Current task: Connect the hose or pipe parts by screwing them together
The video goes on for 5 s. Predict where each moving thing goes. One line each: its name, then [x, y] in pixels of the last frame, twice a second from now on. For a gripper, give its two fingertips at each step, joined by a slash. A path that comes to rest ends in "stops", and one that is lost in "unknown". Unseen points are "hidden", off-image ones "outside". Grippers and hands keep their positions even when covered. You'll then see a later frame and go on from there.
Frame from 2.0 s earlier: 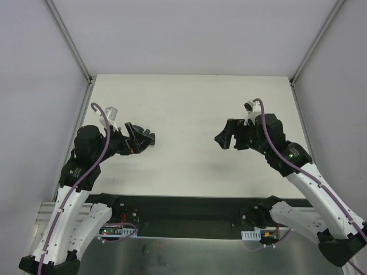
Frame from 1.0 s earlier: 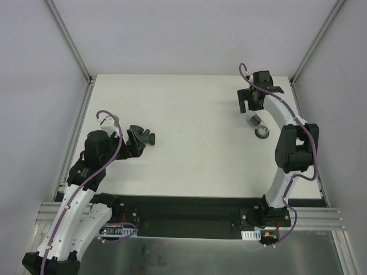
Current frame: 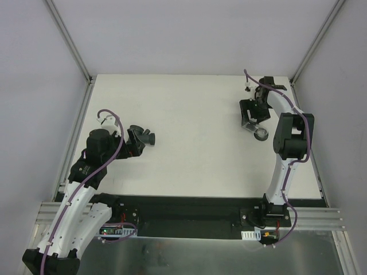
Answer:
dark grey tee pipe fitting: [140, 137] [140, 137] [140, 137] [140, 137] [140, 137] [142, 136] [146, 133] [150, 132] [151, 135] [152, 137] [154, 140]
clear elbow pipe with dark nut: [256, 130] [258, 136] [236, 141] [222, 149] [213, 151] [215, 149] stops
robot's left gripper: [124, 145]/[143, 144] [124, 145]/[143, 144] [124, 145]/[143, 144] [118, 146]/[137, 141] [124, 141]/[142, 136] [125, 140]/[142, 136] [135, 134]/[138, 133] [139, 134]/[143, 134] [130, 133]/[145, 128] [139, 134]/[149, 130] [144, 139]/[154, 135]
robot's right gripper: [243, 125]/[257, 123] [246, 127]/[256, 125] [217, 133]/[226, 131] [212, 137]/[221, 136] [201, 141]/[211, 138] [203, 139]/[213, 136] [207, 141]/[220, 138] [204, 137]/[218, 133] [204, 137]/[218, 134] [205, 139]/[218, 135] [205, 145]/[219, 141]

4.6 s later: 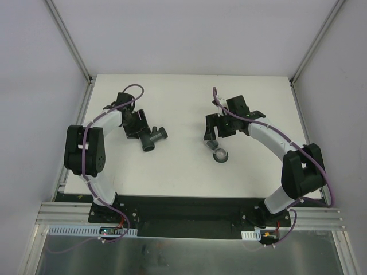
clear elbow pipe with dark nut: [217, 150] [216, 151] [216, 152] [216, 152] [215, 147] [210, 135] [209, 128] [210, 127] [211, 128] [211, 131] [206, 135]
robot's left gripper: [140, 136]/[150, 132] [145, 139]/[155, 136] [142, 140]/[153, 137] [140, 141]/[152, 137] [137, 132]/[150, 128] [172, 140]/[180, 140] [190, 141]/[198, 140] [196, 140]/[203, 138] [199, 138]/[205, 136] [202, 138]/[203, 138] [195, 143]/[196, 143]
robot's right gripper: [205, 139]/[218, 135] [206, 147]/[219, 143] [209, 149]/[223, 144] [211, 151]/[221, 147] [212, 146]/[220, 146] [211, 129]/[215, 135] [211, 123]/[213, 129] [212, 123]/[213, 129] [212, 124]/[214, 130] [213, 127]/[215, 134] [215, 128]/[217, 136]

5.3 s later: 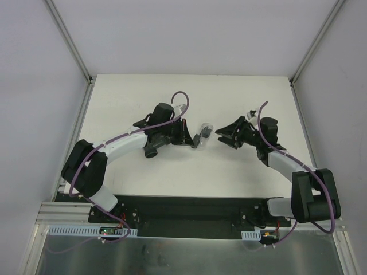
clear elbow pipe with dark nut: [202, 136] [198, 133] [198, 133] [198, 133] [198, 132] [193, 130] [197, 131] [198, 139] [198, 144] stops
robot's left gripper: [194, 143]/[195, 143] [185, 140]/[191, 140] [185, 136]/[191, 138] [188, 138]/[192, 139] [189, 136]/[193, 137] [194, 136]/[194, 137] [197, 133]/[197, 134] [198, 133]/[199, 133] [196, 139]/[197, 139] stops
robot's right gripper: [216, 131]/[219, 138] [214, 132]/[225, 134] [217, 139]/[228, 140] [217, 139]/[227, 140] [217, 140]/[227, 141] [217, 140]/[227, 140] [213, 138]/[223, 130] [201, 151]/[209, 131] [198, 148]/[205, 127] [193, 153]/[198, 132] [192, 153]/[196, 135]

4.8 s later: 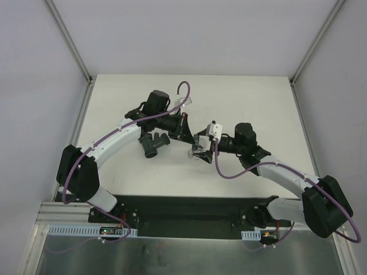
clear elbow pipe with dark nut: [197, 147] [196, 144] [195, 141] [193, 134] [195, 136] [194, 142] [196, 145] [198, 147] [199, 146] stops
robot's left gripper: [195, 142]/[196, 142] [195, 143]/[195, 143] [182, 134]/[190, 134] [168, 129]/[174, 128] [179, 139]/[184, 138] [165, 138]/[178, 137] [131, 143]/[147, 138] [136, 149]/[152, 144] [140, 151]/[156, 145] [142, 148]/[157, 141] [139, 143]/[154, 134]
robot's right gripper: [192, 154]/[197, 135] [192, 151]/[195, 137] [191, 150]/[195, 136] [192, 135]/[197, 121] [193, 135]/[197, 122] [193, 143]/[197, 130] [197, 147]/[201, 133] [198, 149]/[201, 135] [198, 149]/[202, 134] [200, 150]/[203, 135] [200, 152]/[204, 137]

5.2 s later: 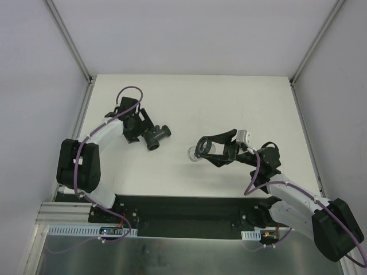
dark grey tee pipe fitting: [155, 136] [155, 137] [158, 135] [157, 135] [160, 139] [163, 145] [163, 146] [163, 148] stops
clear elbow pipe with dark nut: [201, 149] [201, 149] [201, 149] [201, 147] [198, 150] [193, 154] [189, 155] [185, 156] [183, 156] stops
robot's left gripper: [139, 139]/[154, 130] [141, 139]/[154, 131] [145, 136]/[155, 130] [146, 136]/[157, 133] [149, 129]/[160, 131] [154, 132]/[165, 137] [155, 134]/[166, 139] stops
robot's right gripper: [200, 153]/[204, 138] [200, 153]/[204, 138] [200, 153]/[203, 138] [199, 153]/[203, 138] [194, 152]/[197, 138] [189, 161]/[190, 147] [183, 159]/[184, 145] [182, 158]/[183, 144] [180, 159]/[182, 145] [179, 159]/[180, 145] [177, 160]/[179, 145]

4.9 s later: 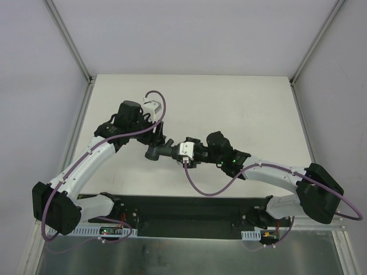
dark grey tee pipe fitting: [161, 148] [161, 150] [161, 150] [160, 147] [161, 144] [162, 141] [162, 137] [163, 136] [167, 133] [170, 133] [173, 135]
clear elbow pipe with dark nut: [181, 156] [181, 158] [181, 159] [179, 159] [178, 155] [179, 152] [180, 148] [183, 144] [190, 135] [193, 134] [195, 134]
robot's left gripper: [154, 136]/[164, 141] [154, 138]/[165, 142] [156, 138]/[167, 141] [155, 136]/[166, 139] [156, 133]/[166, 135] [156, 129]/[166, 132] [157, 127]/[166, 130] [154, 126]/[163, 131] [161, 131]/[168, 139] [161, 132]/[168, 141] [166, 132]/[171, 145]
robot's right gripper: [177, 159]/[179, 145] [177, 161]/[179, 147] [177, 161]/[180, 148] [175, 159]/[178, 147] [175, 154]/[178, 144] [176, 149]/[178, 141] [177, 145]/[179, 139] [179, 136]/[180, 134] [184, 122]/[185, 123] [186, 123]/[186, 125] [188, 123]/[188, 126]

